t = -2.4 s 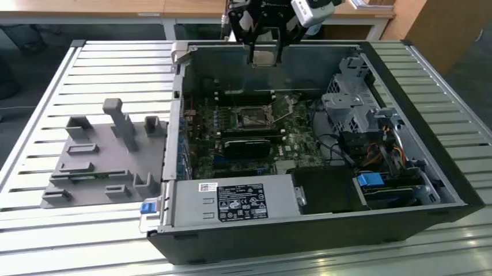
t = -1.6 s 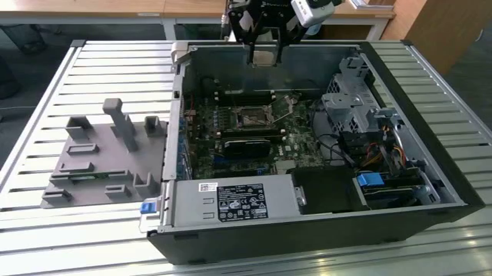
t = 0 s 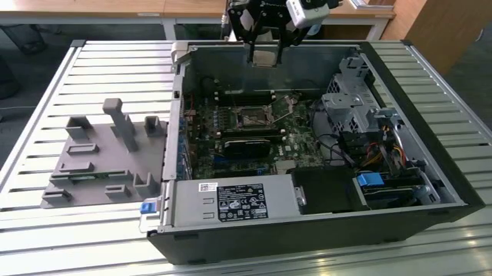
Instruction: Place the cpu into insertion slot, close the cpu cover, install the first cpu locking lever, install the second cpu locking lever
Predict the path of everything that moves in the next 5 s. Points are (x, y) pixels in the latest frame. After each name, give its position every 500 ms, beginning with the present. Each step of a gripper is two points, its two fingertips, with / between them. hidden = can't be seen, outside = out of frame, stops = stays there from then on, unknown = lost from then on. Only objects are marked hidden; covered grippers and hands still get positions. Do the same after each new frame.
gripper: (275, 65)/(252, 63) (275, 66)/(253, 63) (275, 67)/(253, 63) (276, 67)/(254, 63) (276, 68)/(255, 63) (277, 69)/(256, 63) (277, 70)/(257, 63) (277, 71)/(258, 63) stops

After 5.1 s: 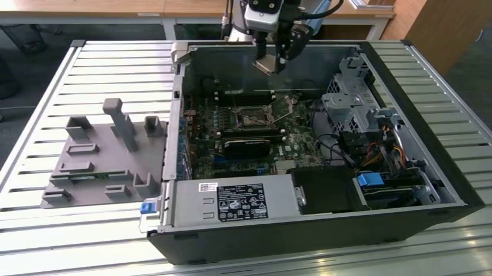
silver square CPU: (268, 64) (268, 65) (268, 66) (268, 67) (268, 68) (268, 69) (267, 71) (267, 72) (266, 74) stops
gripper: (277, 75)/(261, 64) (277, 76)/(262, 64) (276, 77)/(263, 64) (276, 78)/(264, 65) (275, 80)/(266, 66) (275, 81)/(267, 67) (274, 83)/(268, 69) (269, 85)/(264, 70) (268, 86)/(263, 71) stops

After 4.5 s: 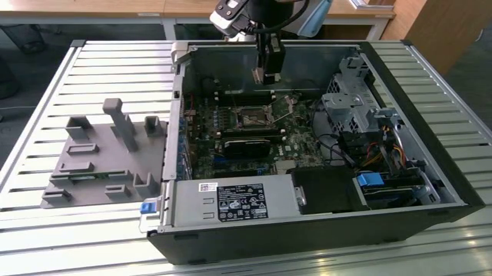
silver square CPU: (264, 75) (264, 77) (264, 79) (262, 83) (261, 86) (260, 88) (259, 90) (259, 92) (258, 93) stops
gripper: (267, 87)/(263, 73) (268, 89)/(264, 75) (267, 92)/(263, 78) (265, 95)/(261, 81) (263, 97)/(260, 83) (262, 100)/(259, 86) (262, 101)/(259, 87) (261, 103)/(258, 90) stops

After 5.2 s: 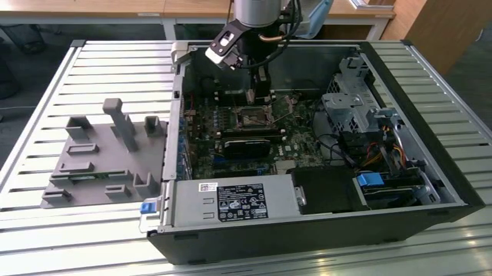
silver square CPU: (257, 96) (256, 98) (256, 99) (255, 101) (255, 103) (254, 104) (254, 107) (254, 109) stops
gripper: (258, 107)/(255, 93) (257, 108)/(255, 95) (257, 111)/(254, 97) (256, 113)/(254, 99) (256, 113)/(253, 100) (255, 116)/(253, 102) (255, 117)/(252, 104) (254, 119)/(252, 106) stops

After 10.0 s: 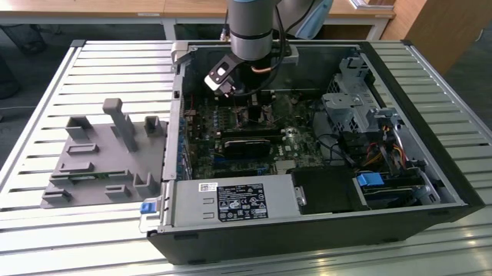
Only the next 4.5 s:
gripper: (253, 125)/(251, 110) (252, 122)/(251, 112) (252, 119)/(251, 114) (252, 116)/(252, 116) (252, 115)/(252, 115) stops

